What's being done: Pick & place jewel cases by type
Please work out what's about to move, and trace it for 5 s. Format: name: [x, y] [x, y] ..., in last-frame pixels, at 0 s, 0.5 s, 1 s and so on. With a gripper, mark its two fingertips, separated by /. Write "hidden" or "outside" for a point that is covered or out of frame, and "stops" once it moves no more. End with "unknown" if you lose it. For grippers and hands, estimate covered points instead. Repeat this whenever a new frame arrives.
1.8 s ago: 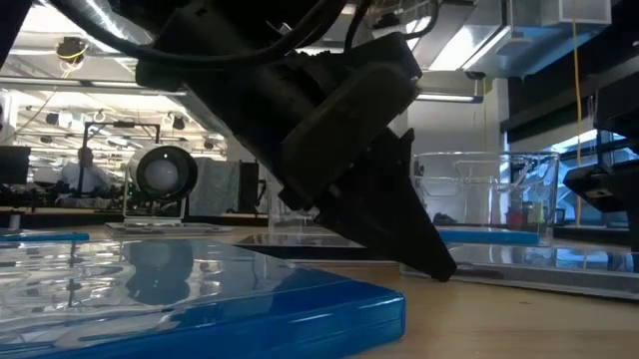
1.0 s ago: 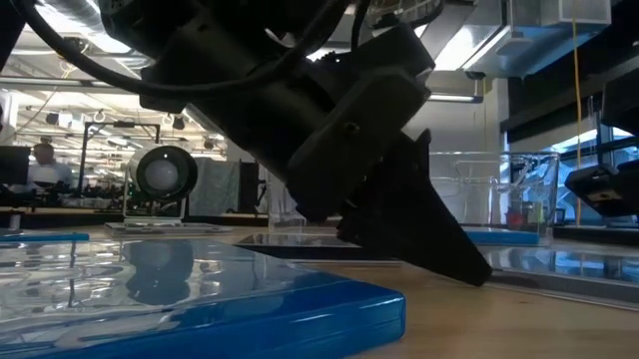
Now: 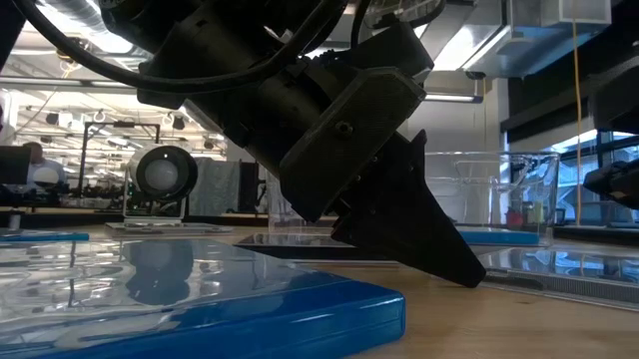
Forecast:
clear jewel case: [559, 269] [559, 269] [559, 269] [559, 269] [560, 270] [562, 270] [565, 269] [575, 240] [599, 166] [615, 116] [620, 96]
robot's left gripper: [443, 266]/[474, 281] [441, 265]/[473, 281] [441, 264]/[472, 279] [441, 264]/[472, 279] [447, 272]/[474, 284] [465, 258]/[488, 279] [471, 248]/[491, 274] [475, 215]/[503, 229] [531, 80]/[574, 56] [545, 68]/[562, 85] [568, 31]/[569, 76]

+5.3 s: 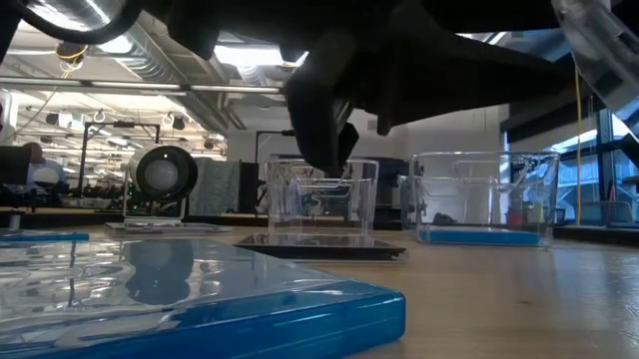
clear jewel case: [624, 78] [625, 90] [614, 102] [598, 115] [580, 128] [555, 131] [487, 124] [391, 56] [349, 50] [349, 107] [341, 144]
robot's left gripper: [582, 15]/[567, 83] outside/[568, 80] outside/[568, 71] [564, 59]/[543, 111] [540, 100]/[531, 120] [508, 98]/[501, 110] [409, 91]/[404, 99] [389, 40]/[387, 46] [317, 38]/[318, 42] [338, 87]/[340, 90] [333, 128]/[333, 130]
robot's right gripper: outside outside/[627, 274] outside/[623, 280] outside/[624, 281] outside/[634, 284] outside outside outside outside/[632, 241] outside/[628, 239] outside/[614, 230]

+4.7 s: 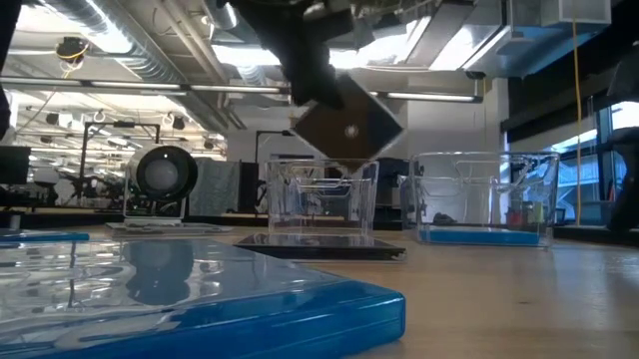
clear jewel case: [348, 130] [337, 154] [334, 163] [336, 167] [346, 167] [357, 177] [353, 190] [348, 203] [346, 217] [346, 228] [346, 228]
clear plastic bin: [321, 198] [322, 198] [331, 198] [339, 198] [340, 198] [347, 198] stops
robot's left gripper: [342, 107]/[343, 109] [333, 135]/[333, 137] [324, 149]/[322, 151] [323, 150]/[320, 152] [333, 149]/[329, 153] [339, 153]/[335, 157] [336, 153]/[329, 160] [335, 152]/[324, 162] [308, 162]/[296, 170] [317, 97]/[312, 103] [331, 38]/[325, 20]
robot's right gripper: outside/[617, 232] outside/[614, 230] [611, 220]/[586, 211] [611, 220]/[585, 210] [594, 211]/[574, 201] [597, 212]/[576, 203] [597, 212]/[576, 203] [597, 212]/[576, 203] [599, 212]/[577, 204] [596, 207]/[574, 201] [555, 200]/[547, 197]

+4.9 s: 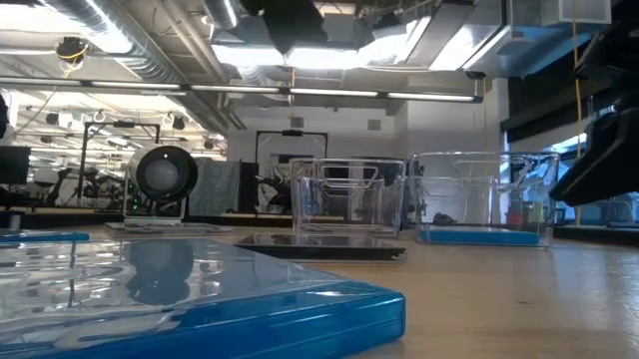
jewel case with black insert: [319, 247] [319, 247] [319, 247] [319, 247] [320, 249] [321, 254] [321, 258] [321, 258] [314, 258] [294, 256] [292, 256]
blue Blu-ray case: [165, 297] [165, 297] [165, 297] [165, 297] [162, 298] [154, 300] [148, 301] stops
robot's left gripper: [327, 41]/[322, 25] [324, 77]/[311, 56] [326, 200]/[315, 202] [347, 195]/[358, 189] [338, 242]/[343, 254] [336, 252]/[307, 267] [320, 268]/[247, 302] [325, 269]/[243, 307] [324, 271]/[244, 307] [330, 259]/[264, 299] [335, 249]/[278, 290]
robot's right gripper: [563, 201]/[552, 197] [506, 165]/[498, 169] [455, 154]/[452, 159] [438, 195]/[438, 194] [441, 205]/[439, 205] [447, 209]/[440, 207] [425, 197]/[412, 192] [411, 208]/[391, 204] [392, 259]/[371, 247] [425, 288]/[392, 276] [443, 297]/[410, 284]

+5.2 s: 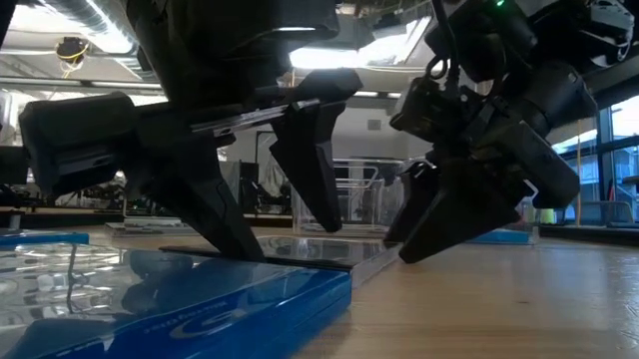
jewel case with black insert: [293, 255] [290, 237] [291, 232] [293, 217] [301, 199] [314, 185] [322, 183] stops
robot's left gripper: [336, 245]/[281, 287] [315, 214]/[260, 252] [270, 206]/[237, 229] [303, 188]/[266, 217] [344, 120]/[316, 148] [367, 98]/[346, 127] [380, 87]/[362, 116] [375, 89]/[360, 121] [374, 89]/[361, 122] [375, 94]/[363, 126] [376, 88]/[366, 119]
robot's right gripper: [449, 300]/[415, 285] [437, 295]/[411, 278] [428, 289]/[405, 272] [419, 280]/[398, 265] [416, 278]/[396, 264] [403, 266]/[387, 256] [395, 255]/[378, 243] [375, 214]/[362, 203] [360, 183]/[349, 174] [357, 159]/[351, 150] [351, 148]/[350, 144]

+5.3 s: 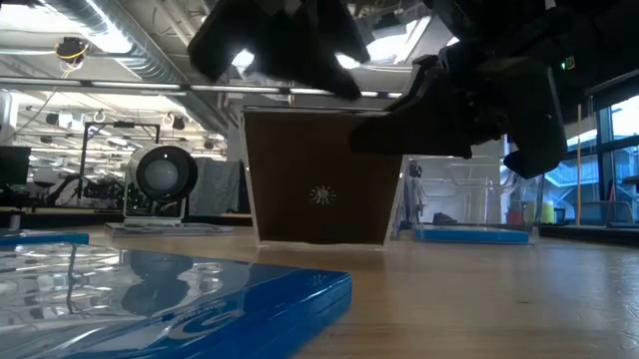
clear jewel case: hidden hidden hidden [346, 228] [346, 228] [348, 229] [353, 230] [358, 231] stops
jewel case with black insert: [321, 178] [319, 170] [330, 138] [360, 84] [373, 93] [367, 141] [365, 157] [363, 174] [360, 184] [357, 194] [357, 223]
clear plastic bin: [347, 198] [347, 198] [347, 198] [347, 198] [347, 198] [349, 198] [354, 198] stops
clear plastic bin: [473, 199] [473, 199] [473, 199] [473, 199] [473, 199] [475, 200] [481, 200] [486, 200] stops
blue Blu-ray case: [471, 235] [471, 235] [471, 235] [471, 235] [471, 235] [473, 235] [477, 235] [482, 235] stops
robot's left gripper: [367, 63]/[359, 97] outside [234, 13]/[240, 27] [179, 63]/[193, 75] [180, 104]/[200, 115] [179, 110]/[199, 122] [182, 108]/[201, 120] [183, 106]/[203, 119] [183, 106]/[203, 119] [183, 106]/[202, 119] [177, 110]/[196, 123]
robot's right gripper: [353, 143]/[352, 139] [348, 128]/[348, 125] [349, 86]/[350, 85] [389, 18]/[394, 19] [371, 51]/[376, 52] [355, 112]/[360, 112] [346, 145]/[350, 144] [327, 153]/[332, 152] [314, 155]/[325, 153] [306, 122]/[316, 123] [297, 105]/[302, 109]

